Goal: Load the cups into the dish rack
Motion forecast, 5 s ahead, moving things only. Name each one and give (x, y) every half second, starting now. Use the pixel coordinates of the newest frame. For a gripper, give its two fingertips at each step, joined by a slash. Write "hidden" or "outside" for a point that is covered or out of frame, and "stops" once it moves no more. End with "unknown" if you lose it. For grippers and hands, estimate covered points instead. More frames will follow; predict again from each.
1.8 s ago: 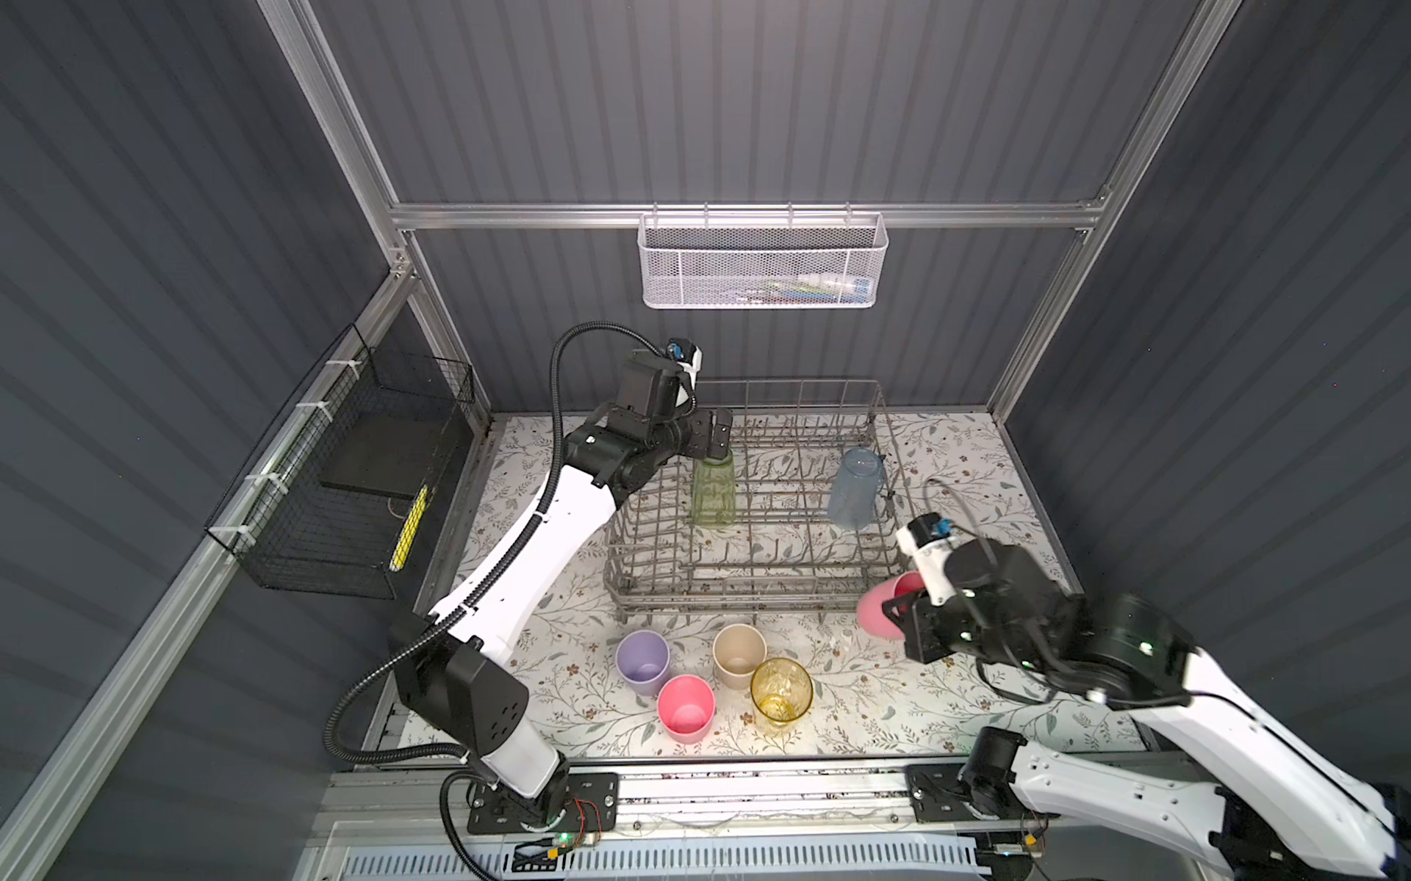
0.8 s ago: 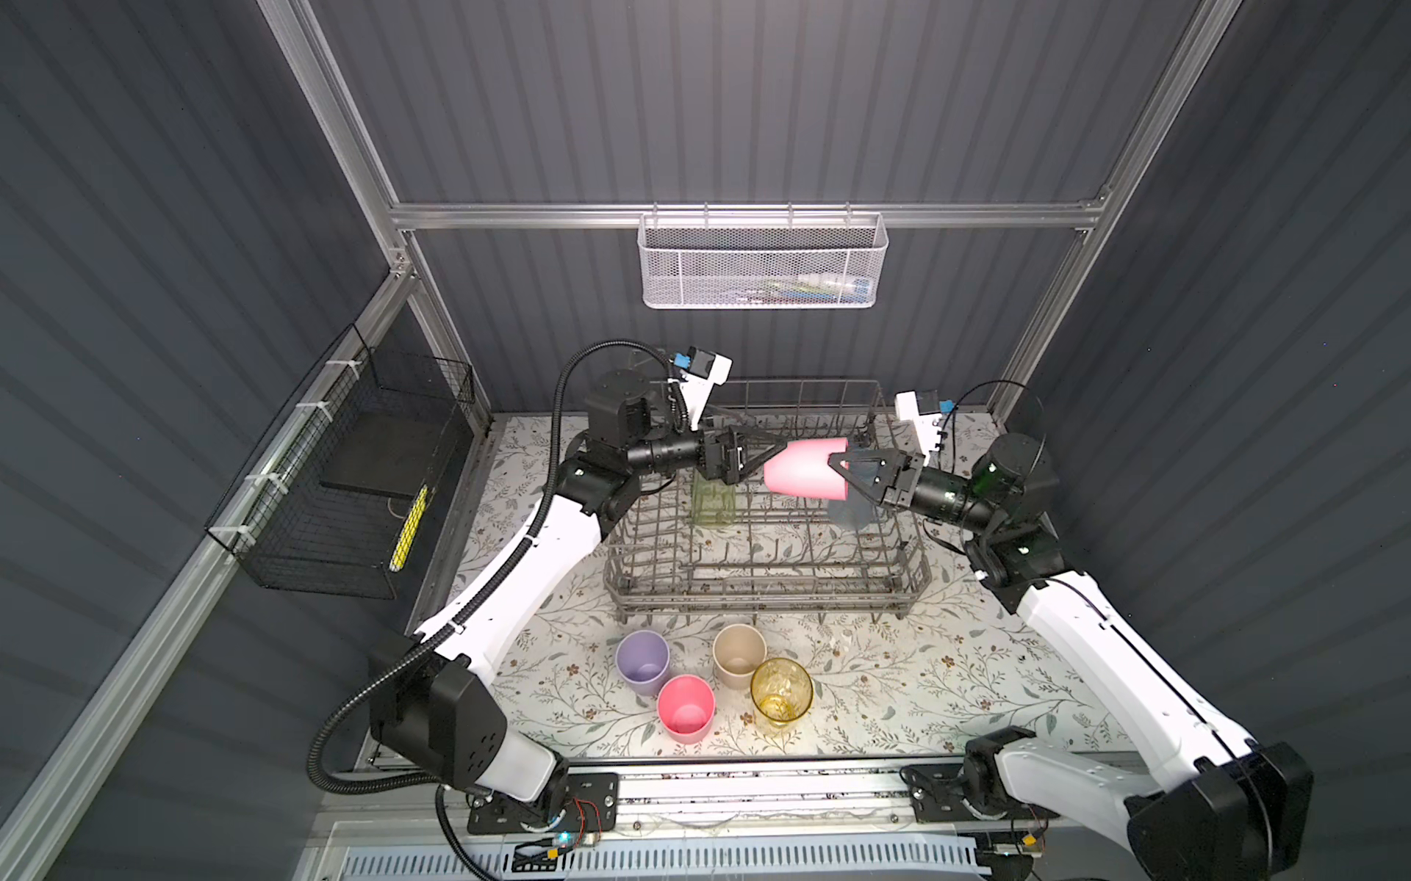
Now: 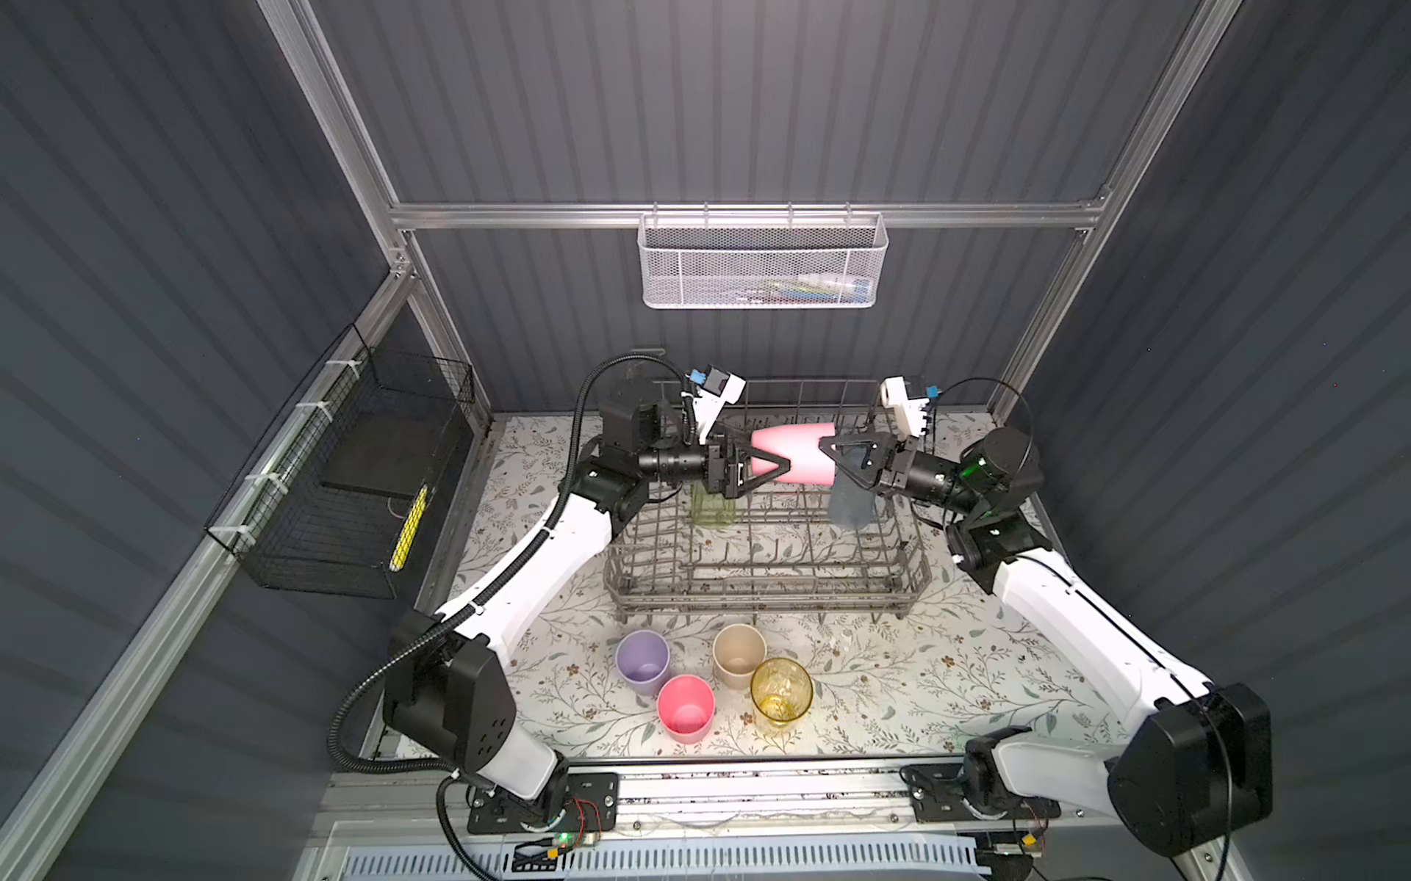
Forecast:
pink cup: (794, 454) (791, 452) (790, 459) (788, 459) (784, 455) (780, 452) (768, 440) (733, 447) (705, 493) (707, 522) (710, 540)
left gripper: (791, 465)/(780, 456) (791, 469)/(780, 458) (791, 467)/(780, 460) (791, 467)/(780, 460) (788, 463)/(778, 457) (783, 459)/(774, 454) (772, 446)/(762, 441) (740, 455)/(733, 443) (710, 501)/(714, 482) (705, 530)/(720, 511) (705, 544)/(728, 528)
right gripper: (818, 443)/(825, 449) (816, 440)/(822, 447) (814, 448)/(821, 454) (812, 448)/(818, 454) (839, 444)/(844, 452) (872, 440)/(876, 449) (901, 457)/(904, 462) (910, 489)/(915, 488) (905, 498)/(911, 496) (901, 505)/(908, 503) (900, 507)/(906, 507)

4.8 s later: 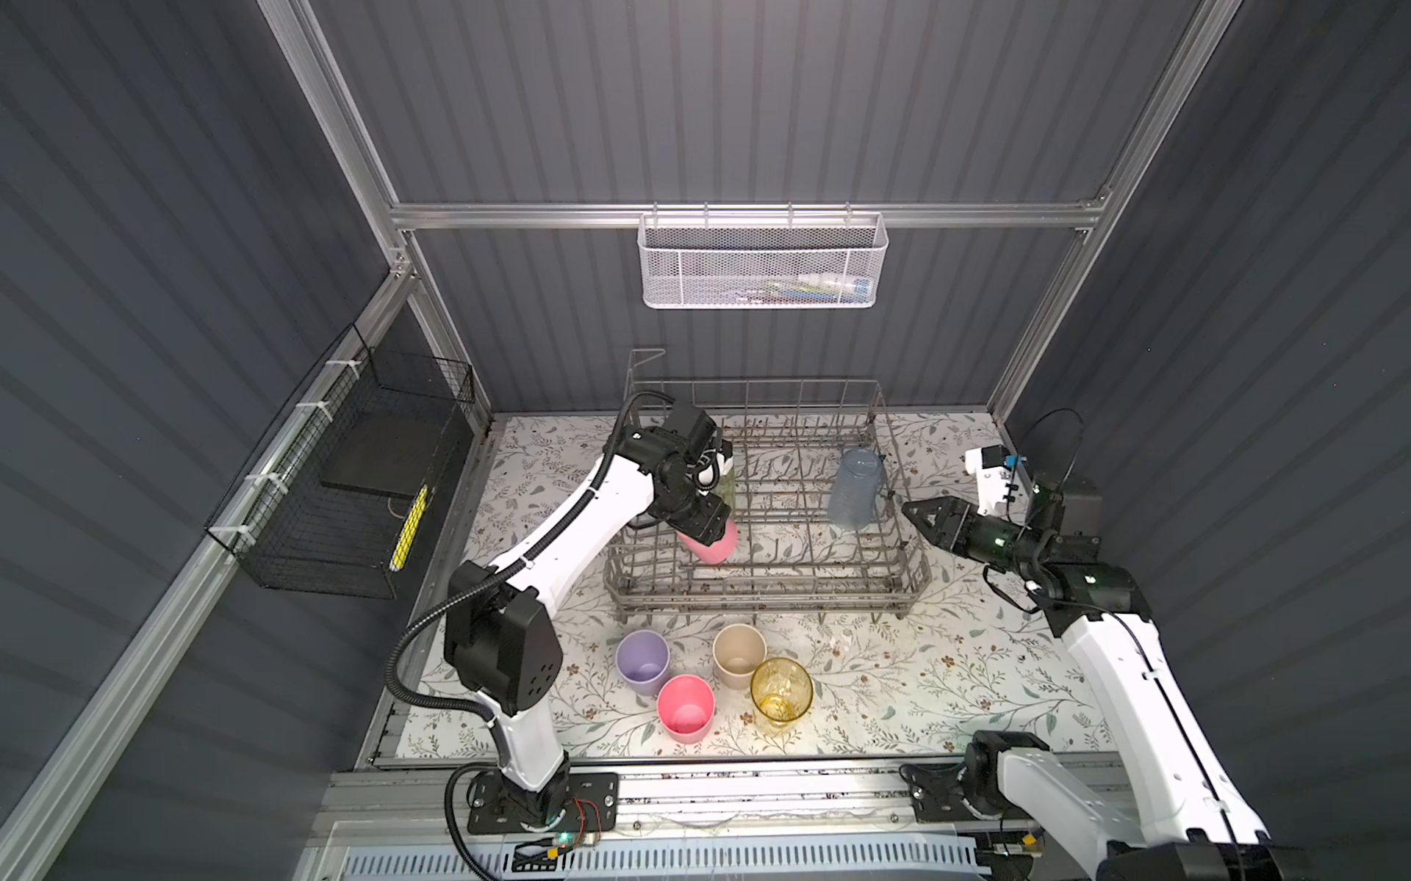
left gripper: (705, 542)/(725, 524) (705, 548)/(732, 533) (703, 548)/(736, 542) (701, 548)/(738, 542) (700, 529)/(733, 520) (701, 487)/(712, 465) (702, 478)/(709, 454) (694, 471)/(698, 447) (686, 469)/(689, 445) stops
right gripper: (900, 507)/(906, 507) (900, 509)/(906, 509) (897, 513)/(904, 513) (895, 513)/(902, 513) (888, 517)/(895, 516) (869, 526)/(878, 524) (792, 628)/(804, 616) (756, 688)/(765, 673) (723, 704)/(732, 688) (696, 713)/(705, 698) (692, 722)/(699, 706)

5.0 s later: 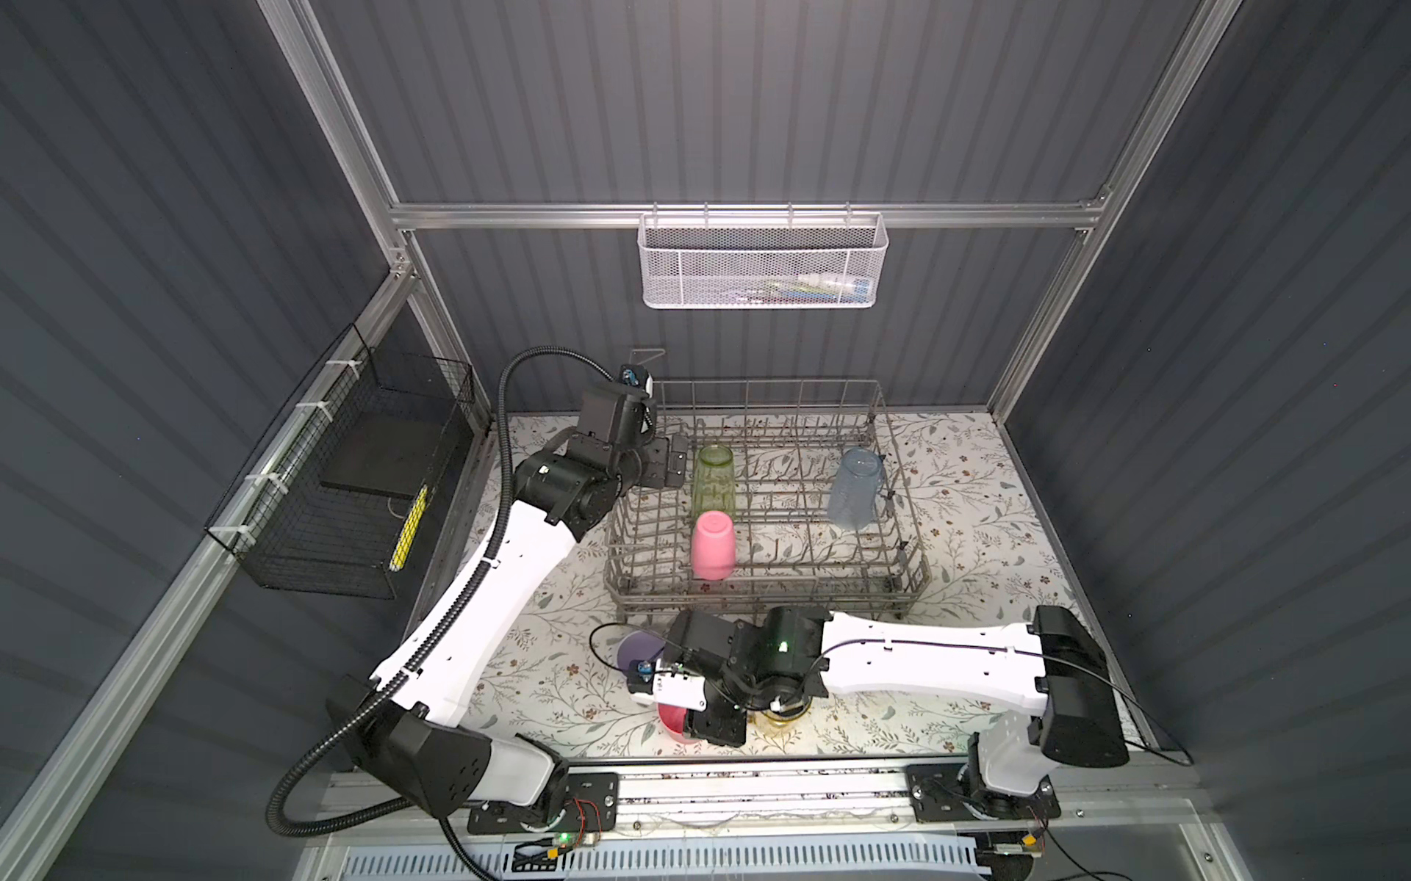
pink cup: (686, 707) (686, 707) (686, 706) (688, 705) (690, 701) (710, 657) (767, 548) (811, 484) (811, 472) (811, 460) (795, 460)
left gripper: (681, 478)/(683, 454) (677, 482)/(679, 458) (675, 485)/(677, 460) (675, 485)/(677, 460) (675, 485)/(677, 460) (676, 482)/(679, 457) (694, 470)/(693, 451) (740, 456)/(726, 456) (756, 460)/(742, 457) (772, 464)/(759, 458) (773, 470)/(761, 460)
right gripper: (692, 722)/(699, 707) (687, 726)/(693, 710) (686, 726)/(691, 713) (686, 725)/(690, 716) (690, 719)/(695, 711) (721, 672)/(727, 664) (785, 561)/(793, 557) (838, 488)/(845, 492) (843, 474)/(849, 479) (848, 460)/(853, 466) (832, 458)/(837, 465)

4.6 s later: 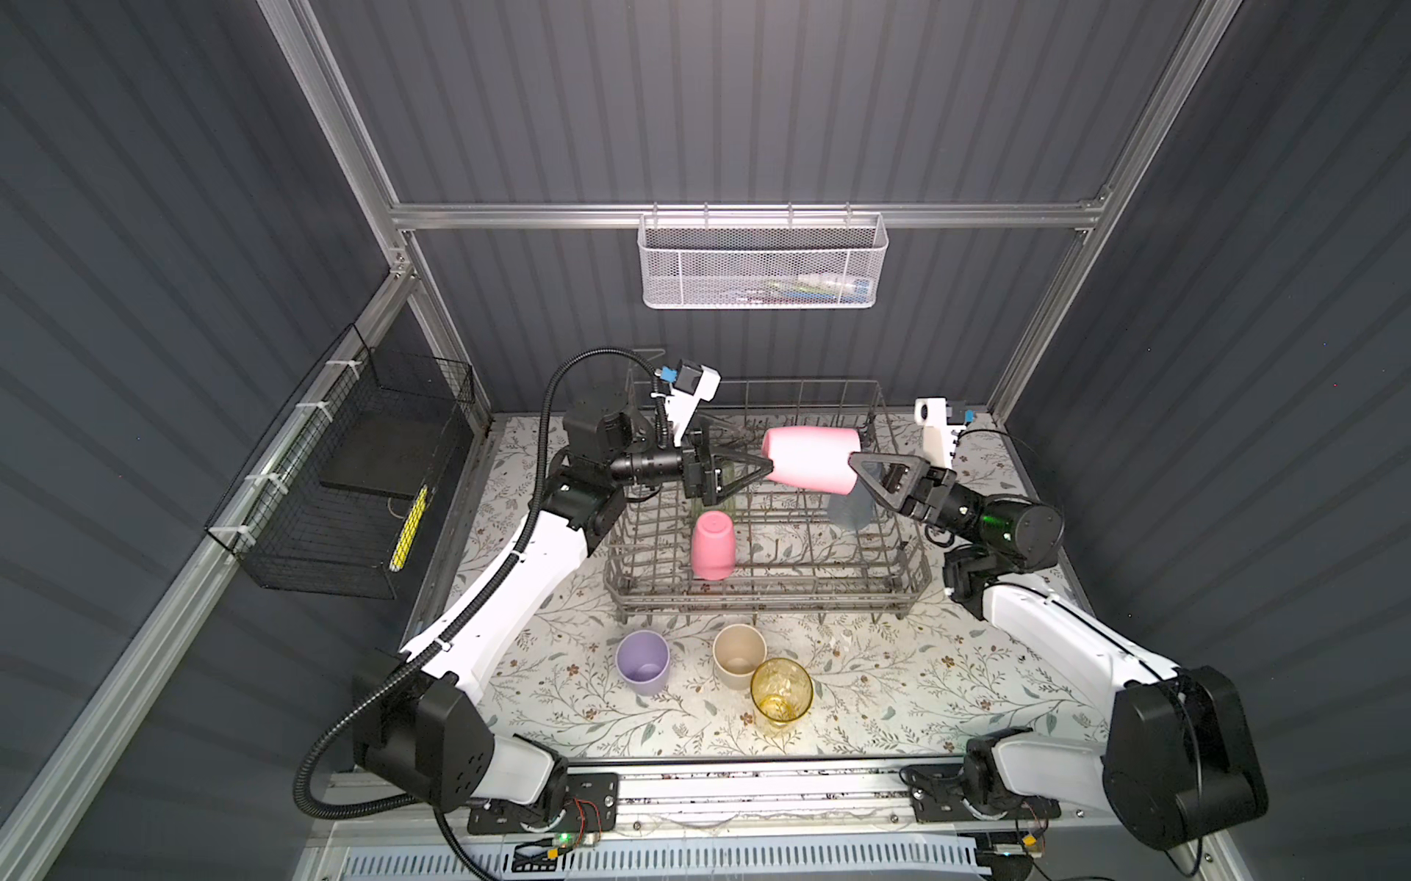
pink cup: (811, 458) (793, 461) (778, 463) (778, 462) (775, 454) (765, 434) (766, 441) (773, 461) (777, 477) (784, 491) (784, 497)
left gripper: (774, 465)/(761, 458) (773, 471)/(761, 461) (771, 475)/(761, 463) (769, 472)/(760, 464) (767, 463)/(758, 457) (767, 440)/(757, 435) (770, 448)/(768, 436) (774, 472)/(782, 452) (776, 486)/(788, 466) (778, 500)/(798, 480) (777, 504)/(802, 486)
right gripper: (849, 458)/(853, 465) (829, 458)/(835, 465) (813, 458)/(820, 465) (816, 457)/(821, 464) (843, 453)/(845, 461) (882, 466)/(884, 473) (899, 487)/(903, 491) (903, 503)/(908, 503) stops

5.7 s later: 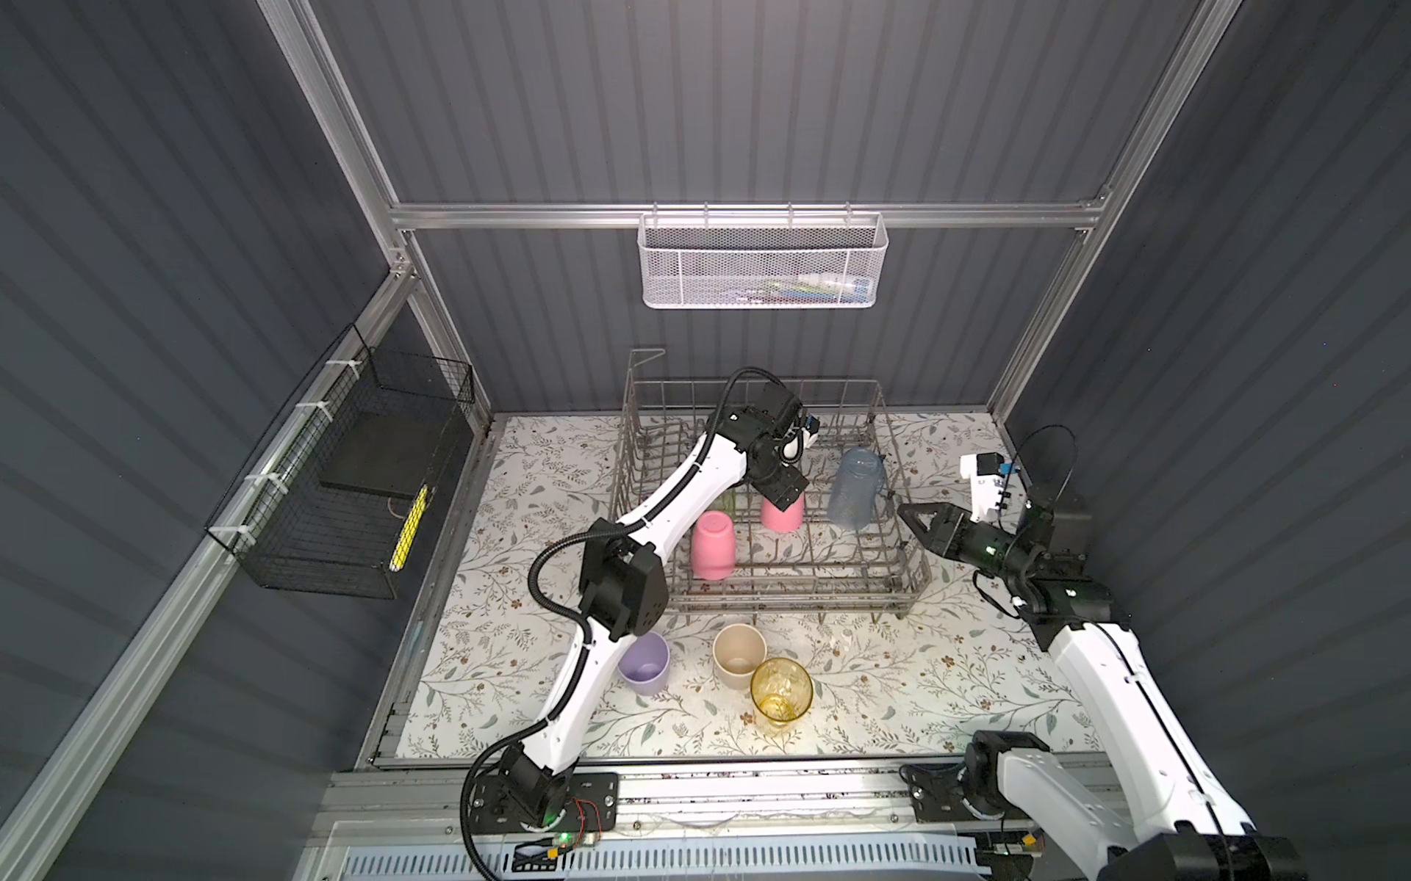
purple cup: (644, 661) (644, 661) (644, 661) (644, 661) (644, 661) (644, 661) (646, 653) (650, 632) (701, 555) (759, 483) (796, 445)
left gripper: (774, 507)/(805, 491) (775, 484)/(808, 462) (759, 474)/(783, 443) (695, 544)/(708, 512) (642, 624)/(648, 599) (629, 659)/(638, 641) (632, 654)/(640, 641) (637, 632)/(642, 623) (676, 551)/(675, 547) (728, 475)/(720, 476) (769, 441)/(761, 443)
right gripper: (897, 509)/(904, 509) (897, 509)/(904, 509) (897, 510)/(904, 510) (896, 508)/(903, 508) (895, 502)/(902, 502) (894, 500)/(901, 500) (892, 499)/(898, 499) (889, 496)/(895, 498) (882, 493)/(889, 495) stops

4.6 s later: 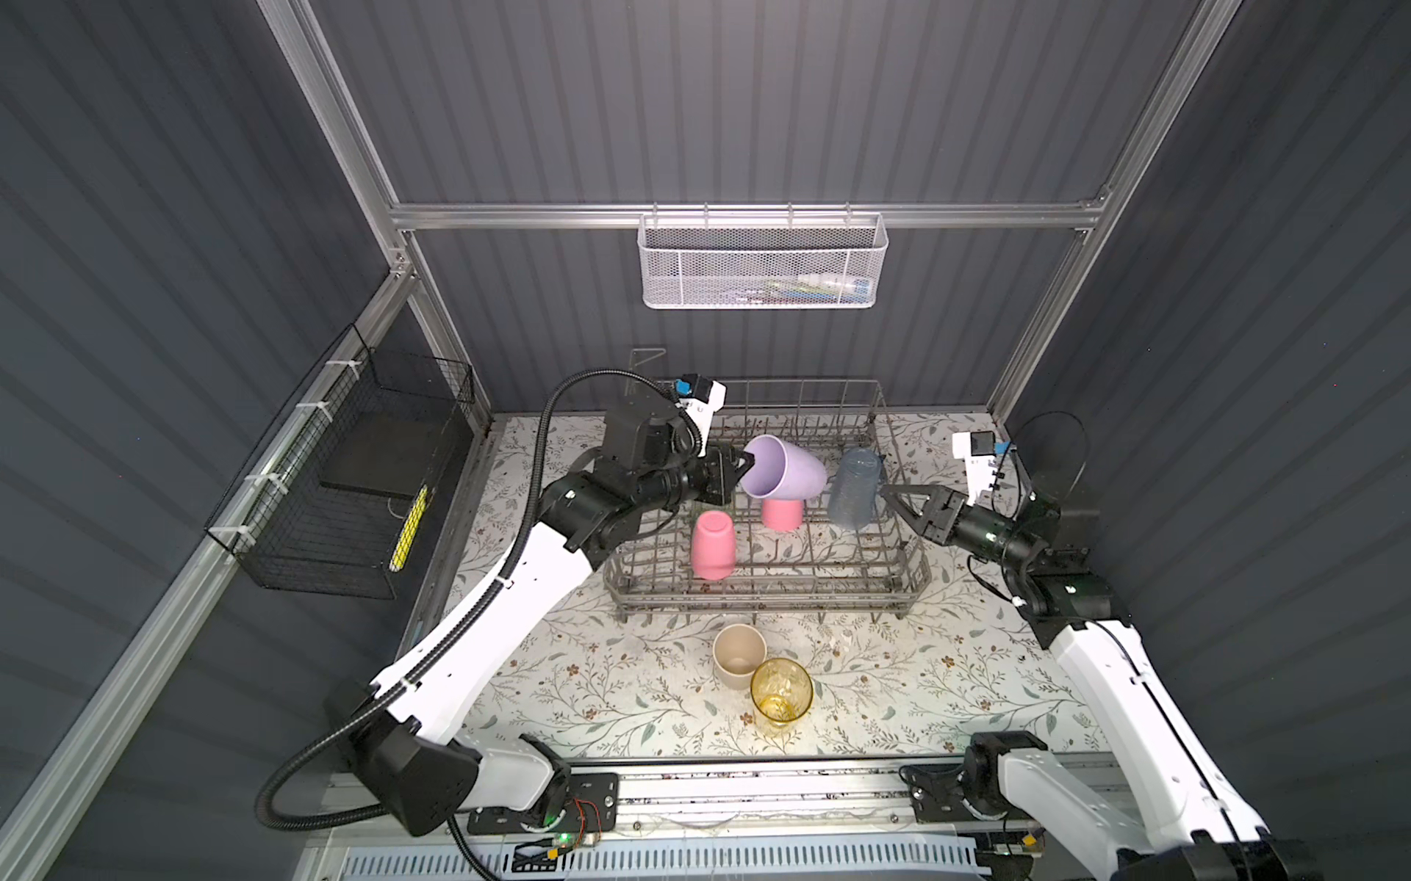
purple cup: (783, 469) (800, 436) (814, 434) (836, 456) (842, 460) (840, 458) (837, 461) (842, 461) (853, 467) (880, 474) (893, 533)
left gripper: (754, 460)/(745, 463) (774, 434)/(767, 436) (785, 427)/(778, 432) (802, 447)/(796, 449) (809, 452)/(802, 454) (807, 449)/(800, 452) (805, 451)/(800, 453) (806, 450)/(800, 455) (796, 440)/(787, 447) (765, 423)/(756, 429) (754, 440)/(745, 445)
right gripper: (880, 489)/(884, 491) (875, 482)/(880, 489) (862, 469)/(866, 476) (847, 467)/(855, 467) (849, 463)/(858, 465) (849, 456)/(855, 463) (849, 459)/(855, 466) (854, 462)/(860, 467) (866, 469)/(873, 471) (884, 474)/(891, 478) (893, 524)/(900, 529)

